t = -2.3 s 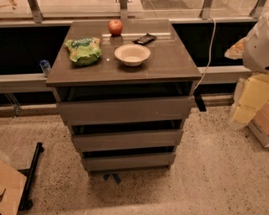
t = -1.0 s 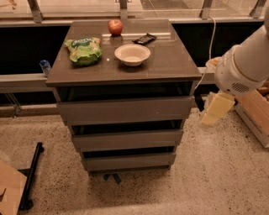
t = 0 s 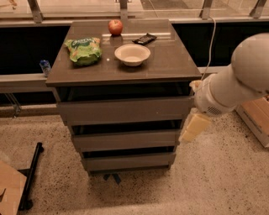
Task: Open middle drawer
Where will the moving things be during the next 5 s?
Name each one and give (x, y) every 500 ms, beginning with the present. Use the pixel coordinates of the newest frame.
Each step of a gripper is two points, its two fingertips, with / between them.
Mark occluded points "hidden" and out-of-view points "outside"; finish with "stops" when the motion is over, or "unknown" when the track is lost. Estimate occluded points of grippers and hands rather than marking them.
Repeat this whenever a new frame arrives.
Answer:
robot gripper: (182, 142)/(190, 84) (176, 147)/(186, 94) (170, 152)/(182, 103) (165, 156)/(177, 111) (161, 157)/(173, 118) (158, 156)/(169, 122) (155, 152)/(166, 122) (152, 150)/(162, 121) (149, 149)/(159, 122) (147, 149)/(159, 124) (148, 146)/(158, 127)

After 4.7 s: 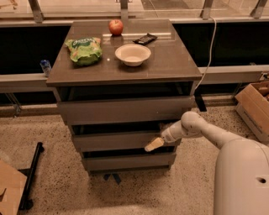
gray wooden drawer: (127, 135) (127, 137) (127, 139) (127, 140) (127, 142) (128, 145) (128, 148) (128, 151) (128, 152) (128, 155) (128, 157)
robot gripper: (146, 149)/(159, 125) (148, 147)/(157, 128) (149, 149)/(155, 133) (149, 155)/(159, 131) (150, 157)/(161, 135) (153, 157)/(160, 141) (155, 157)/(159, 147) (155, 160)/(156, 153) (156, 162)/(157, 155) (155, 169)/(158, 157) (154, 177)/(162, 155)

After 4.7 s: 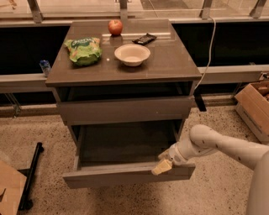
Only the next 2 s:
gray wooden drawer: (128, 157) (128, 157) (128, 159) (129, 162) (129, 166)
robot gripper: (153, 173)/(159, 157) (155, 179)/(163, 155) (157, 182)/(164, 160) (160, 185)/(164, 169) (163, 189)/(164, 176)

